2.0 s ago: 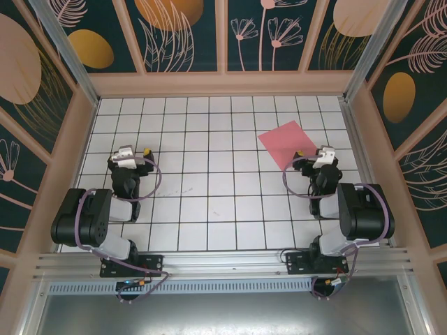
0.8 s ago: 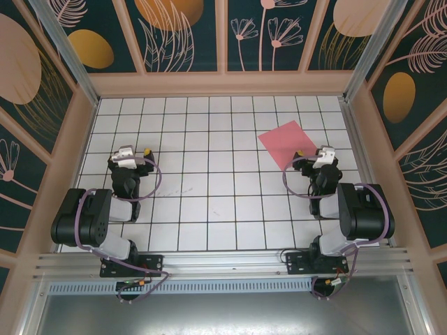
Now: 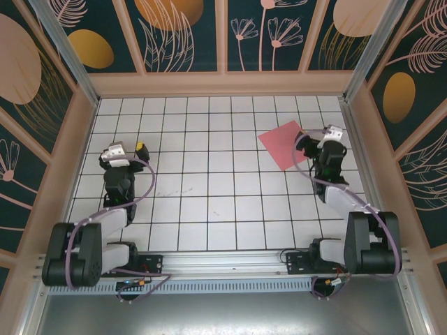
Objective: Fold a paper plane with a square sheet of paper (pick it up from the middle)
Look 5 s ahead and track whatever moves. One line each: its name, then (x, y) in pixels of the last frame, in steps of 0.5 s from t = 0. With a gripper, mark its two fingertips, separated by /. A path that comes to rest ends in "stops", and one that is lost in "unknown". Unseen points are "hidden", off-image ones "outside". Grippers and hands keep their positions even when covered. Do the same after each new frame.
pink square paper sheet: (288, 144) (288, 144) (288, 144) (284, 144) (250, 163) (245, 167) (244, 172) (243, 177) stops
robot's left gripper: (112, 149)/(138, 143) (112, 135)/(132, 122) (129, 144)/(148, 134) (140, 154)/(158, 145) (149, 160)/(163, 150) (177, 174)/(192, 166) (181, 171)/(197, 163) (171, 162)/(187, 154) (167, 162)/(184, 155) (171, 164)/(187, 157) (171, 165)/(188, 159)
robot's right gripper: (304, 132)/(327, 139) (289, 145)/(306, 155) (281, 143)/(294, 151) (275, 149)/(287, 157) (242, 166)/(254, 176) (251, 147)/(263, 155) (253, 161)/(265, 170) (239, 164)/(256, 170) (230, 178)/(251, 174) stops

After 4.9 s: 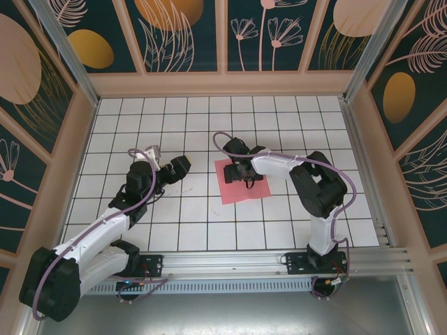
pink square paper sheet: (242, 179) (242, 179) (237, 176) (230, 168) (232, 174) (233, 179) (229, 180) (228, 180) (233, 182) stops
robot's left gripper: (171, 165)/(188, 159) (172, 166)/(188, 159) (172, 166)/(188, 159) (172, 165)/(188, 159) (178, 169)/(193, 162) (188, 172)/(202, 164) stops
robot's right gripper: (232, 178)/(253, 176) (232, 177)/(252, 175) (233, 175)/(243, 175) (225, 157)/(232, 160) (228, 170)/(234, 174) (234, 178)/(243, 184) (230, 174)/(236, 179) (230, 176)/(240, 183) (238, 176)/(250, 182) stops

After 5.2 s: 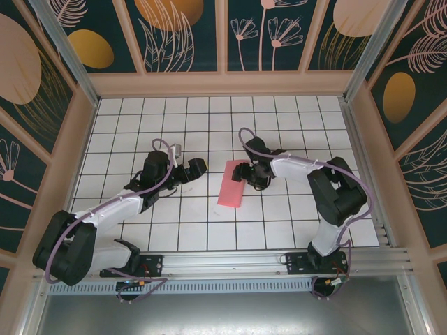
robot's left gripper: (191, 171)/(206, 165) (193, 172)/(206, 167) (201, 171)/(207, 169) (220, 174)/(220, 174) (224, 177)/(224, 177) (227, 178)/(228, 178) stops
robot's right gripper: (237, 179)/(253, 184) (237, 180)/(253, 185) (237, 180)/(253, 185) (237, 180)/(253, 185) (237, 181)/(253, 185) (237, 181)/(253, 185) (237, 181)/(253, 185) (241, 171)/(256, 176) (241, 175)/(242, 175) (239, 180)/(239, 180) (238, 180)/(238, 180)

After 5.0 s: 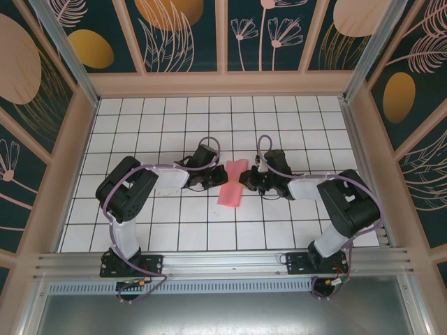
robot's right gripper: (238, 180)/(238, 180) (242, 189)/(242, 189) (241, 187)/(241, 187) (241, 194)/(241, 194) (238, 196)/(238, 197) (240, 200)/(240, 200) (238, 204)/(238, 204) (238, 204)/(238, 204) (239, 201)/(239, 201) (244, 178)/(244, 178) (241, 179)/(241, 179)

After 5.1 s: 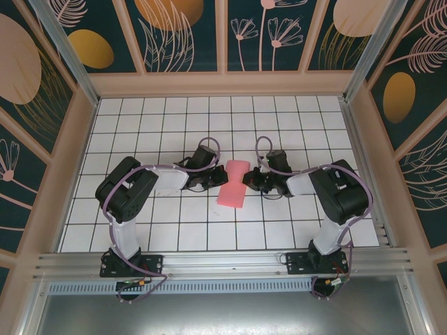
robot's right gripper: (242, 181)/(242, 181) (241, 172)/(241, 172) (242, 175)/(242, 175) (244, 166)/(244, 166) (245, 169)/(245, 169) (245, 164)/(245, 164) (246, 160)/(247, 160) (248, 162)/(248, 162) (245, 158)/(245, 158) (246, 164)/(246, 164) (242, 166)/(242, 166)

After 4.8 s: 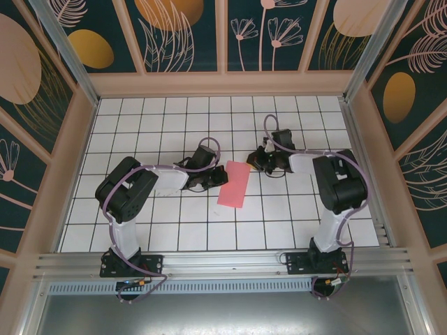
robot's left gripper: (226, 180)/(226, 180) (226, 180)/(226, 180) (226, 180)/(226, 180) (226, 180)/(226, 180) (226, 180)/(226, 180) (226, 180)/(226, 180) (226, 180)/(226, 180) (226, 180)/(226, 180) (226, 180)/(227, 180) (226, 181)/(226, 181) (218, 176)/(223, 174)
robot's right gripper: (246, 162)/(246, 162) (240, 186)/(240, 186) (239, 186)/(239, 186) (239, 197)/(239, 197) (235, 199)/(235, 199) (237, 204)/(237, 204) (243, 166)/(243, 166) (244, 166)/(244, 166) (246, 163)/(246, 164) (245, 159)/(245, 159) (243, 167)/(251, 171)

